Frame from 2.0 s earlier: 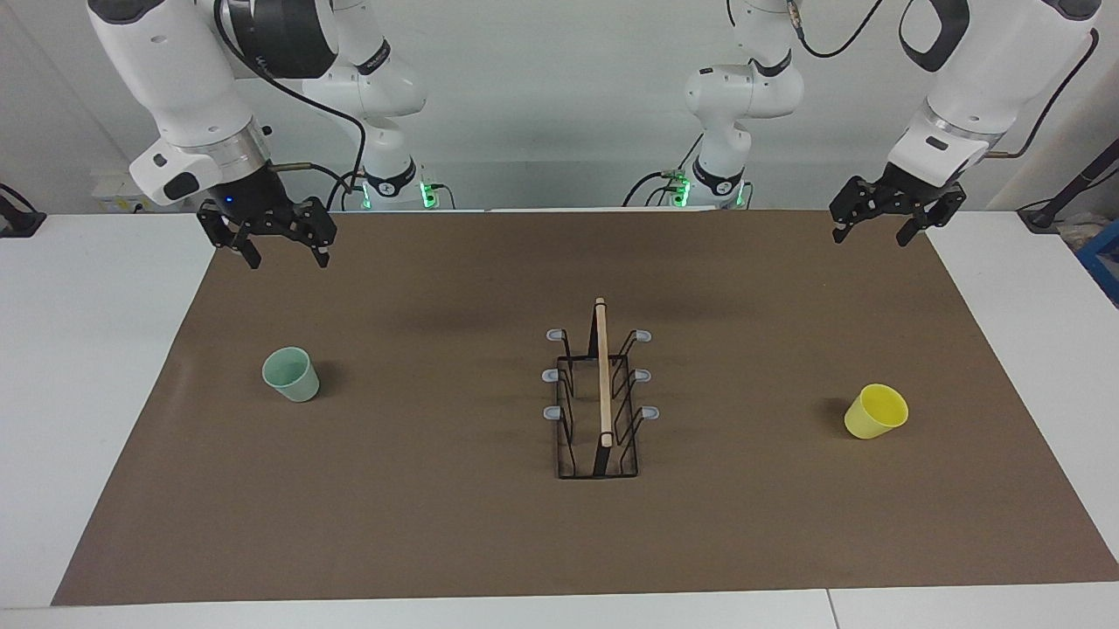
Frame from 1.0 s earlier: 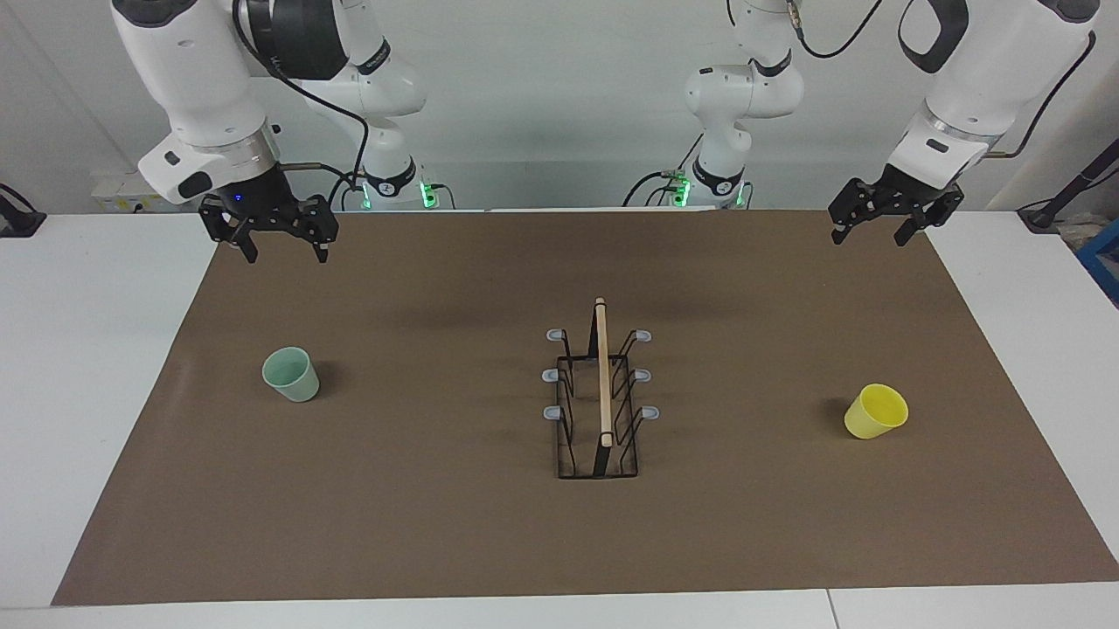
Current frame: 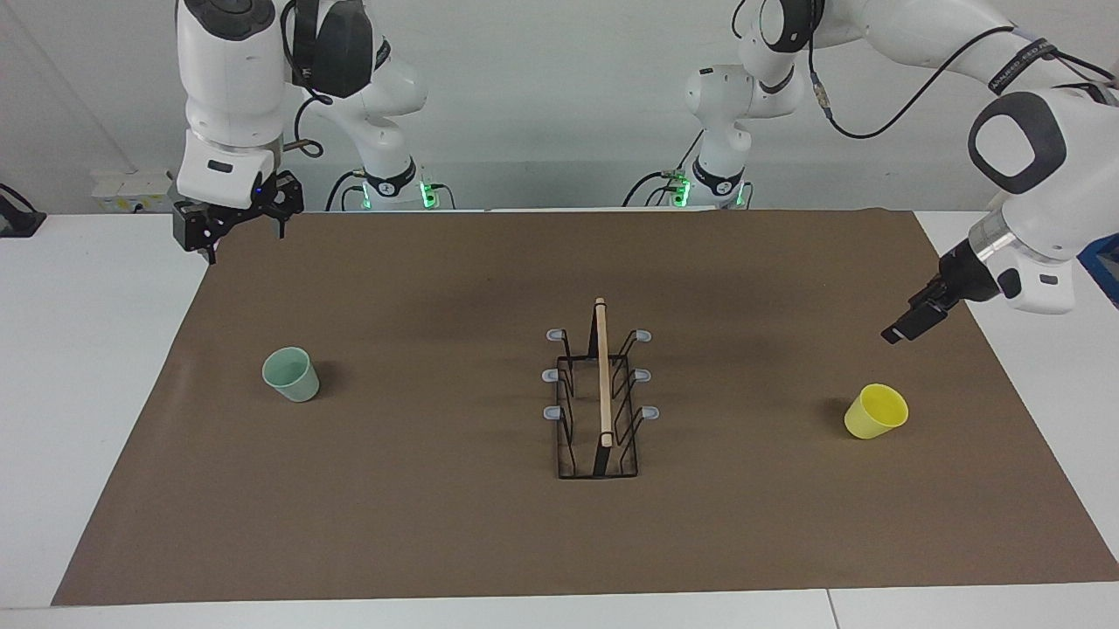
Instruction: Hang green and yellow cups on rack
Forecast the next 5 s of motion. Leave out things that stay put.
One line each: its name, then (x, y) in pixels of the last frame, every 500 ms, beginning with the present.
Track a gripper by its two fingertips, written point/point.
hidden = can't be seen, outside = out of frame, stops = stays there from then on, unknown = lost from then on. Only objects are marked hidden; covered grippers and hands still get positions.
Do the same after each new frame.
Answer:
yellow cup: (876, 411) (876, 411) (876, 411) (875, 411) (874, 411) (874, 411) (870, 412) (866, 411) (859, 395) (834, 365) (787, 342)
robot's left gripper: (891, 337)/(915, 306) (919, 408)/(915, 362) (943, 444)/(924, 395) (933, 450)/(905, 403) (912, 430)/(882, 385) (894, 427)/(857, 388) (875, 437)/(836, 399) (865, 442)/(835, 415) (876, 432)/(844, 404) (849, 395)/(829, 367) (795, 375)/(792, 348)
robot's right gripper: (211, 258)/(274, 235) (212, 271)/(248, 230) (283, 308)/(287, 259) (310, 348)/(310, 300) (353, 369)/(351, 325) (335, 385)/(336, 342) (329, 388)/(332, 348) (314, 398)/(313, 358) (299, 405)/(295, 364) (285, 404)/(282, 364) (281, 399)/(278, 372)

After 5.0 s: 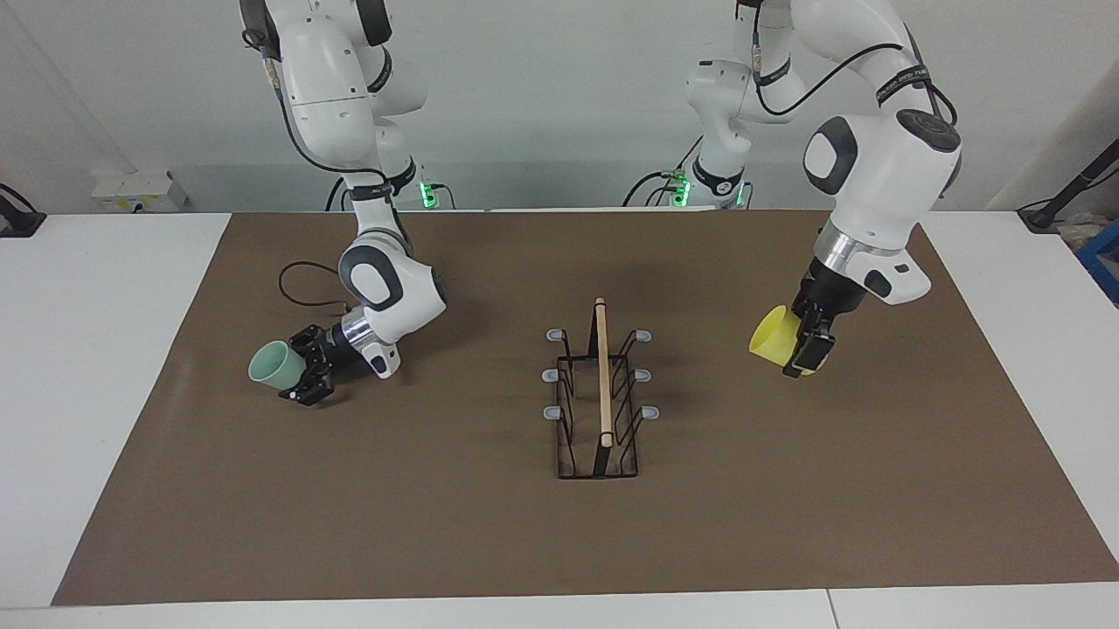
green cup: (280, 367) (277, 352) (278, 324) (314, 313) (370, 308) (417, 308) (453, 308) (493, 300) (518, 287) (499, 284) (476, 290)
yellow cup: (783, 341) (750, 327) (715, 310) (690, 315) (665, 332) (644, 342) stops
robot's left gripper: (791, 374)/(790, 347) (741, 356)/(752, 330) (717, 337)/(734, 315) (686, 337)/(710, 321) (665, 361)/(691, 346) (642, 358)/(674, 340) (643, 345)/(680, 327) (682, 344)/(725, 319) (753, 328)/(806, 312) (830, 298)/(886, 297) (886, 244)/(944, 247)
robot's right gripper: (280, 399)/(278, 372) (282, 390)/(280, 364) (281, 359)/(286, 332) (320, 346)/(329, 320) (376, 340)/(391, 315) (432, 340)/(450, 313) (461, 339)/(483, 312) (493, 340)/(522, 311) (523, 325)/(555, 293) (501, 312)/(532, 276) (481, 317)/(512, 281)

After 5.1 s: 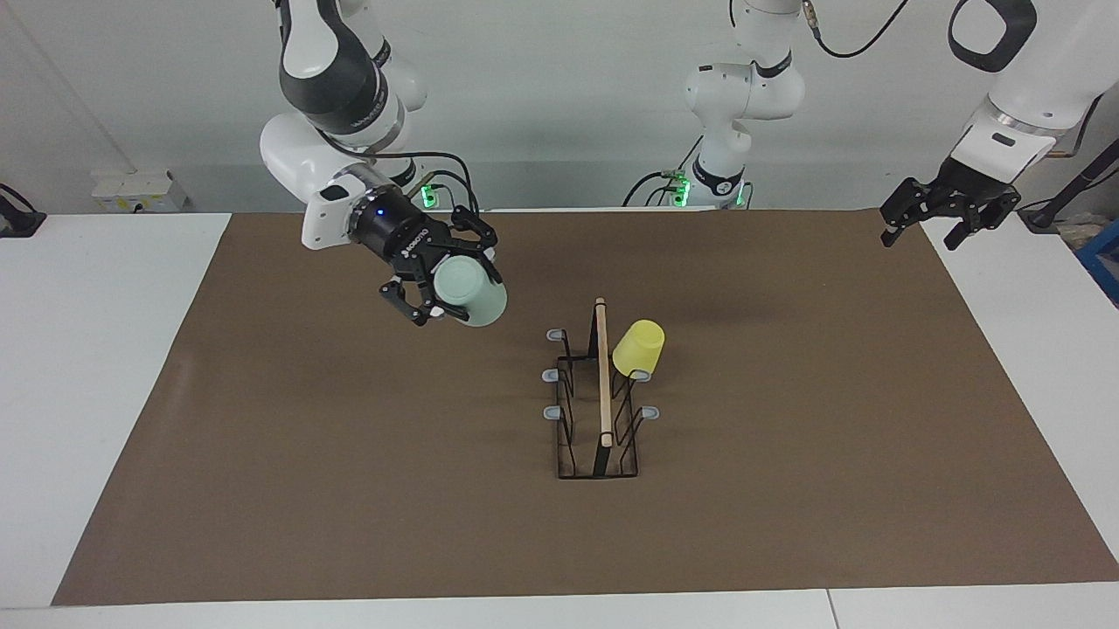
green cup: (470, 292) (480, 293) (505, 294) (536, 304) (551, 316) (553, 328) (563, 338) (562, 342) stops
robot's left gripper: (890, 242)/(949, 245) (885, 248)/(944, 251) (879, 247)/(938, 251) (862, 248)/(922, 254) stops
robot's right gripper: (472, 319)/(504, 283) (463, 315)/(492, 279) (507, 315)/(533, 282) (545, 318)/(570, 288) (558, 338)/(581, 310) (560, 346)/(582, 319) (570, 357)/(590, 330) (571, 357)/(591, 330) (556, 365)/(589, 326) (550, 369)/(588, 330) (501, 387)/(533, 346)

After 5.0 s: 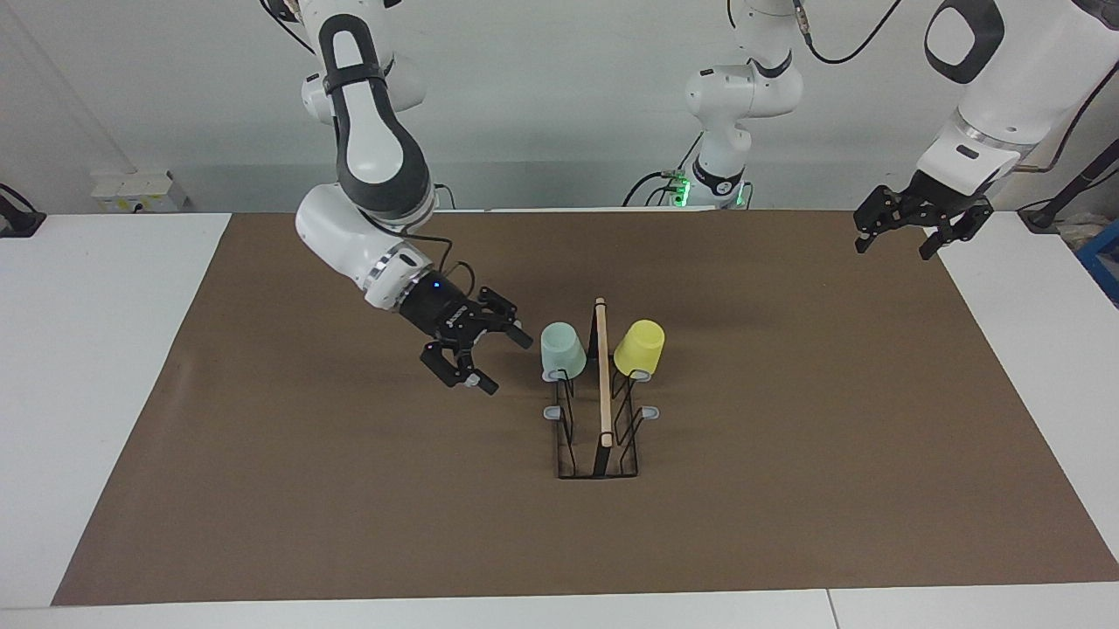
robot's left gripper: (864, 248)/(924, 254) (864, 248)/(924, 254) (861, 247)/(921, 253) (845, 237)/(904, 242) (843, 233)/(901, 237) (845, 231)/(903, 235) (848, 218)/(907, 222) (859, 219)/(918, 221) stops
robot's right gripper: (495, 388)/(526, 346) (407, 391)/(428, 345) (397, 387)/(412, 340) (362, 382)/(387, 334) (337, 347)/(372, 302) (345, 298)/(390, 261) (347, 279)/(398, 253) (352, 250)/(407, 235) (349, 247)/(406, 238) (333, 253)/(389, 245) (318, 257)/(375, 251)

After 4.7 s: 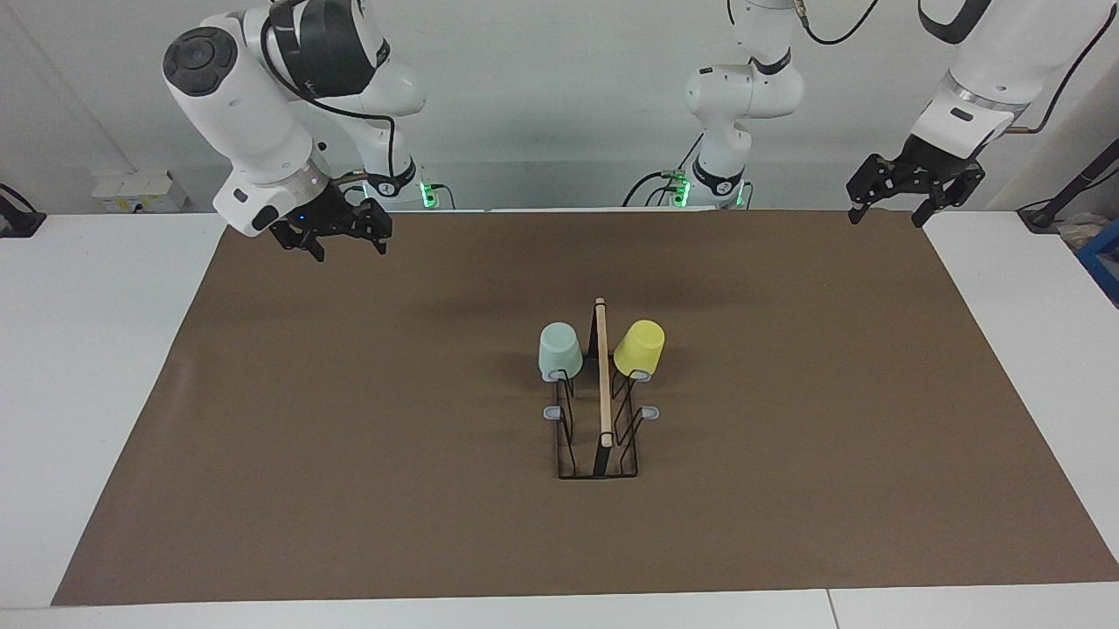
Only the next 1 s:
robot's right gripper: (324, 256)/(381, 249) (306, 260)/(365, 256) (295, 264)/(355, 263)

